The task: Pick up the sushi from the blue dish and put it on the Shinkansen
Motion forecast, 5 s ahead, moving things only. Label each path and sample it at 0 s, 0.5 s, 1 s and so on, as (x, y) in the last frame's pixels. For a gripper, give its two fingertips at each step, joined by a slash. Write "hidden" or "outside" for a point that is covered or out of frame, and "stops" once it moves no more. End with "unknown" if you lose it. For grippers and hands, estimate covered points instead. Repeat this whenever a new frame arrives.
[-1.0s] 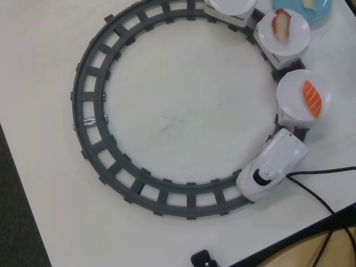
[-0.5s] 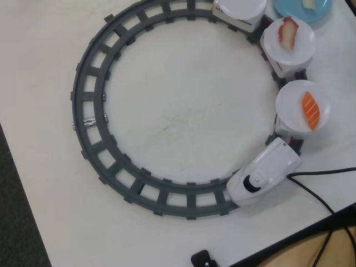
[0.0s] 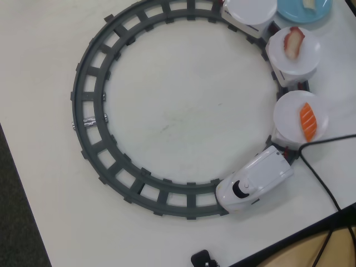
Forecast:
white squid sushi: (309, 2) (309, 2) hidden hidden hidden hidden (317, 18) (312, 36) (307, 58) (302, 80) (306, 91)
white toy Shinkansen train with plates: (276, 106) (275, 112) (272, 119) (270, 126) (266, 134) (262, 141) (258, 148) (252, 153) (246, 158) (239, 163) (233, 166)
orange salmon sushi: (308, 122) (304, 125) (300, 137) (296, 148) (290, 158) (281, 168) (272, 177) (261, 184) (249, 190) (238, 197) (226, 201)
red and white octopus sushi: (294, 43) (298, 53) (301, 63) (303, 73) (305, 84) (304, 95) (304, 106) (301, 117) (297, 127) (293, 138) (287, 147)
white robot gripper: outside outside outside outside outside outside (320, 30)/(314, 7) (316, 48)/(309, 25) (311, 70)/(304, 47) (306, 93)/(299, 68) (320, 101)/(309, 66)

